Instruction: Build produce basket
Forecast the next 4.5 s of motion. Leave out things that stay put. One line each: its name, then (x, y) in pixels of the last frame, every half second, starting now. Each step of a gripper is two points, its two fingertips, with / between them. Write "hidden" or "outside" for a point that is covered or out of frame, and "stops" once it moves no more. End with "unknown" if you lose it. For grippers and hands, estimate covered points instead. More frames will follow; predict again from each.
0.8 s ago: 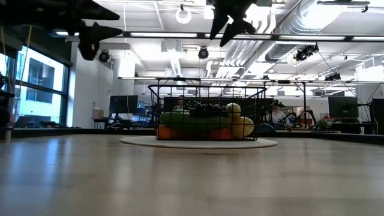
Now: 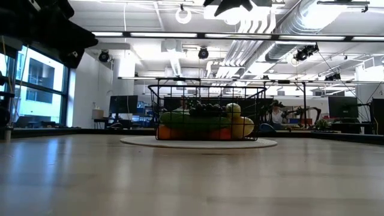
robot's left gripper: (97, 41)/(95, 38) (97, 63)/(97, 63) (100, 67)/(100, 67) stops
robot's right gripper: (203, 8)/(212, 17) outside (285, 9)/(286, 21) (292, 44)/(291, 55) (298, 49)/(293, 63) (298, 54)/(293, 69) stops

